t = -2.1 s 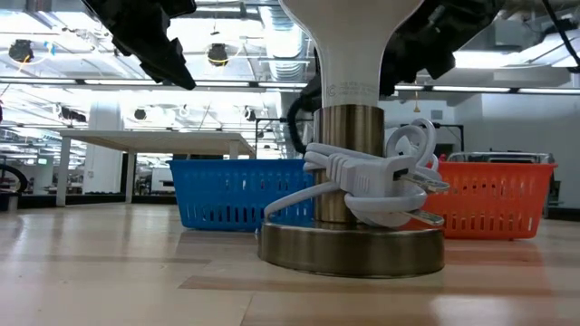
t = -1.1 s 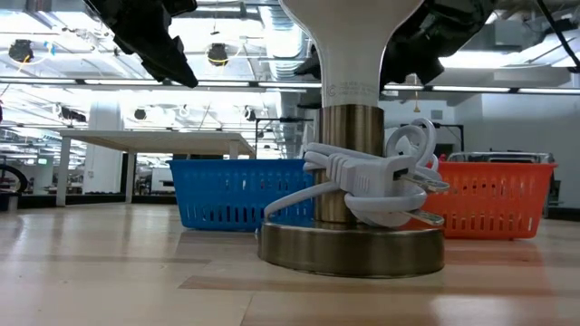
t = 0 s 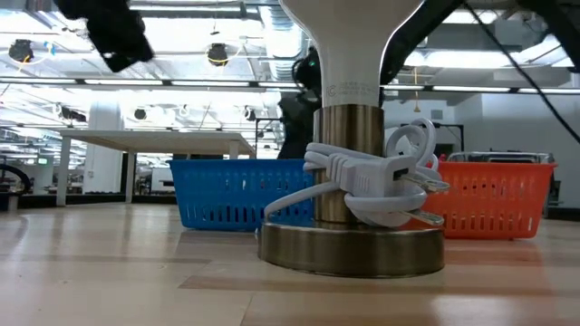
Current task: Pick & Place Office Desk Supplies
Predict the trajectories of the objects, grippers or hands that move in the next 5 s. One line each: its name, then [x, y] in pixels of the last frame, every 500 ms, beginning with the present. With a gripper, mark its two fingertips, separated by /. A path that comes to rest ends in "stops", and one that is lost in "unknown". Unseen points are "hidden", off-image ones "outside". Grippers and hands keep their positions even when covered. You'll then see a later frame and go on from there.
black cloth: hidden hidden hidden hidden hidden hidden [300, 163] [302, 61] [289, 72] [303, 69] [338, 67]
robot's left gripper: [148, 60]/[141, 44] [114, 41]/[107, 20] [117, 45]/[110, 25] [115, 49]/[108, 30] [116, 49]/[109, 29] [118, 44]/[111, 23] [119, 42]/[112, 21] [112, 56]/[104, 38] [98, 54]/[86, 34] [96, 54]/[80, 35] [201, 66]/[202, 56]
robot's right gripper: [276, 169]/[285, 178] [265, 188]/[275, 192] [268, 196]/[278, 199] [267, 196]/[279, 199] [274, 200]/[285, 203] [282, 226]/[288, 226] [290, 175]/[290, 175] [283, 101]/[283, 101] [267, 115]/[267, 115] [271, 113]/[283, 124] [293, 116]/[311, 129]

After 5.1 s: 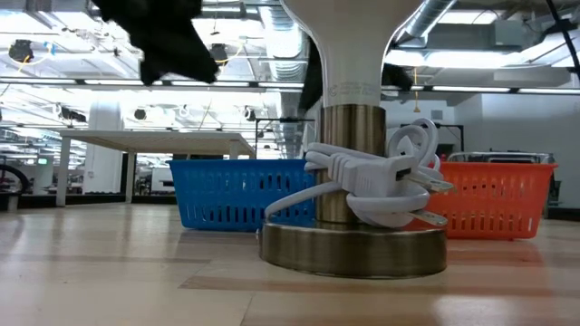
robot's left gripper: [214, 82]/[216, 75] [233, 157]/[233, 157] [222, 178]/[222, 178] [231, 126]/[231, 126] [158, 1]/[158, 1] outside [74, 4]/[74, 4] [130, 3]/[130, 3] [133, 4]/[133, 4] outside outside
robot's right gripper: [304, 111]/[320, 121] [392, 54]/[402, 59] [438, 45]/[450, 50] [432, 47]/[444, 52] [436, 46]/[448, 50] [474, 85]/[494, 89] [496, 115]/[517, 113] [495, 150]/[516, 151] [462, 154]/[477, 158] [442, 148]/[455, 153] [441, 140]/[451, 145]

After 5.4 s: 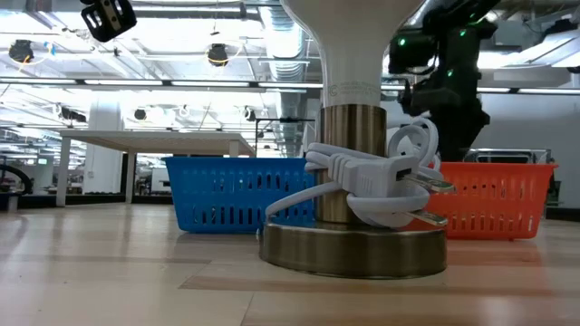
clear plastic bin with supplies: [492, 186] [495, 180] [444, 121] [366, 91] [306, 82] [270, 67] [265, 62] [266, 62] [264, 59] [256, 54] [257, 53]
robot's left gripper: outside outside outside outside outside outside outside outside outside [249, 11]/[235, 5] [240, 22]/[231, 18]
robot's right gripper: [447, 165]/[455, 166] [456, 178]/[456, 178] [422, 107]/[422, 107] [347, 54]/[347, 54] [311, 63]/[311, 63] [325, 40]/[325, 40] [329, 27]/[329, 27] [330, 21]/[330, 21] [332, 17]/[332, 17] [324, 15]/[324, 15] [321, 18]/[321, 18]

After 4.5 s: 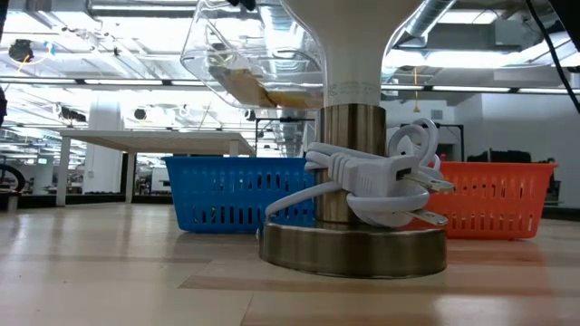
clear plastic bin with supplies: [256, 54] [257, 53] [253, 49] [247, 36] [236, 42] [210, 65] [139, 72] [121, 81] [101, 85] [109, 88] [116, 92]
robot's left gripper: [249, 11]/[235, 5] [240, 22]/[231, 18] [227, 16]/[227, 16] [217, 13]/[217, 13] [206, 23]/[206, 23] [203, 49]/[203, 49] [172, 64]/[172, 64] [163, 81]/[163, 81] [151, 88]/[151, 88] [159, 95]/[159, 95] [166, 102]/[166, 102]
robot's right gripper: [324, 15]/[324, 15] [321, 18]/[321, 18] [316, 16]/[316, 16] outside/[292, 1] outside outside outside outside outside outside outside

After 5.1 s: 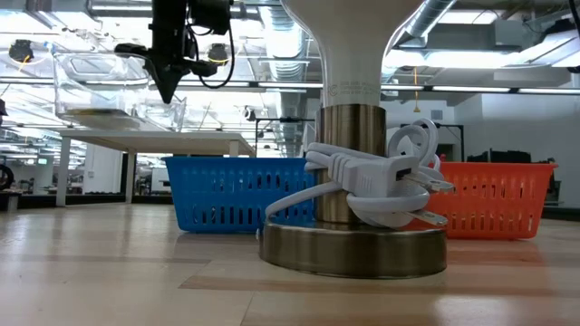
clear plastic bin with supplies: [118, 92] [121, 94] [124, 97] stops
robot's left gripper: [166, 102]/[166, 102] [169, 104]/[169, 104] [171, 111]/[171, 111] [175, 111]/[175, 111] [174, 111]/[176, 111] [171, 100]/[185, 102] [216, 39]/[227, 31] outside outside outside outside
robot's right gripper: outside outside outside outside outside outside outside outside [394, 26]/[394, 43] [436, 157]/[425, 165] [431, 173]/[422, 177]

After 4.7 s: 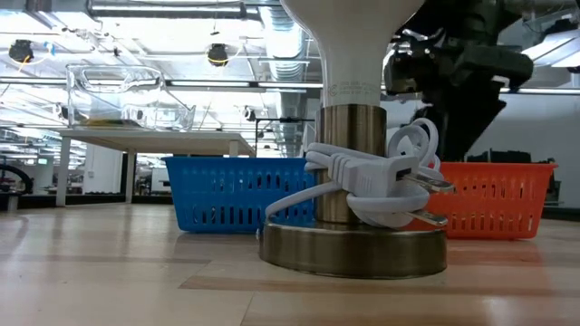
orange plastic basket: [471, 200] [469, 200] [466, 199] [441, 197] [362, 136] [352, 90] [339, 49] [320, 36] [277, 50] [266, 43] [264, 39]
robot's left gripper: outside outside outside outside outside outside outside outside outside outside [267, 14]/[259, 7]
robot's right gripper: [443, 169]/[431, 175] [424, 174]/[417, 177] [427, 188]/[419, 190] [413, 191]/[412, 191] [371, 138]/[371, 138] [362, 85]/[362, 85] [350, 79]/[350, 79] [332, 70]/[332, 70] [298, 76]/[298, 76] [282, 61]/[282, 61] [287, 63]/[287, 63]

